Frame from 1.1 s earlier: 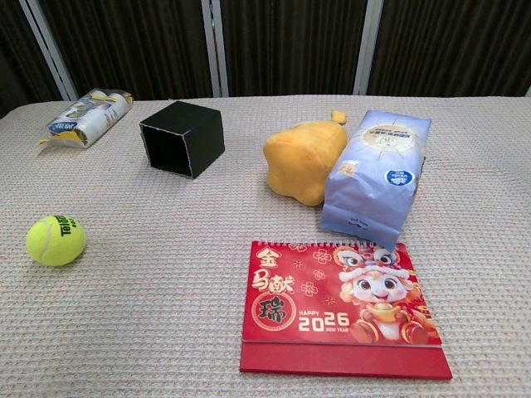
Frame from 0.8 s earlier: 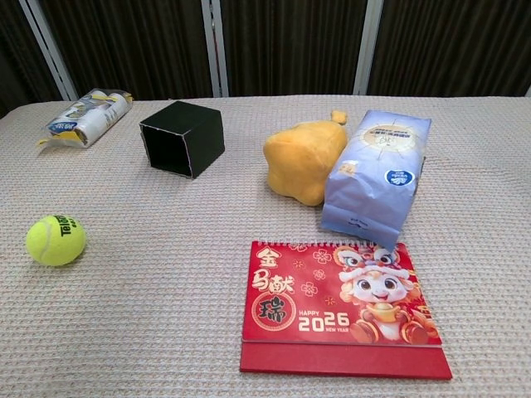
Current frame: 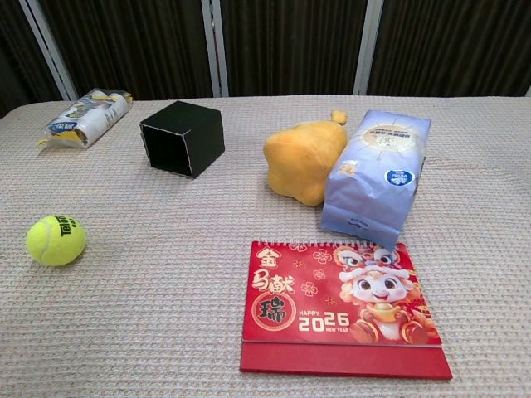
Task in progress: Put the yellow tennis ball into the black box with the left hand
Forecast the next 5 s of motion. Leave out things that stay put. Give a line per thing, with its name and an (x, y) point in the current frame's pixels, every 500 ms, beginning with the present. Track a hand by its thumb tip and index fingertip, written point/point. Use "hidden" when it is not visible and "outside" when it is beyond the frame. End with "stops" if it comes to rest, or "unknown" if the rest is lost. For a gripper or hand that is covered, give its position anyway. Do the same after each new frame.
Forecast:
yellow tennis ball: (56, 240) (56, 240) (58, 239) (67, 230) (86, 215) (102, 205) (113, 200) (125, 195) (140, 187) (166, 173) (171, 171)
left robot hand: outside outside (23, 310)/(30, 301) (34, 293)/(52, 279) (51, 279)/(76, 261) (64, 266)/(92, 245) (74, 260)/(103, 234) (87, 253)/(116, 225) (102, 245)/(133, 209) (112, 234)/(142, 198) (131, 234)/(161, 192)

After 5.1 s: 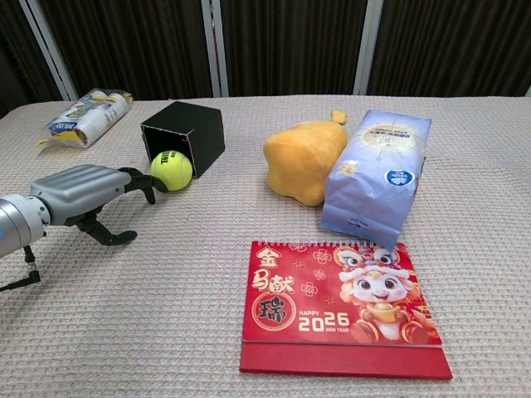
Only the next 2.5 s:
yellow tennis ball: (171, 171) (171, 172) (177, 163) (184, 152) (189, 145) (188, 147)
left robot hand: (135, 235)/(166, 191) (154, 236)/(184, 192) (163, 226)/(193, 175) (168, 210)/(196, 156) (137, 216)/(172, 148) (70, 244)/(120, 150)

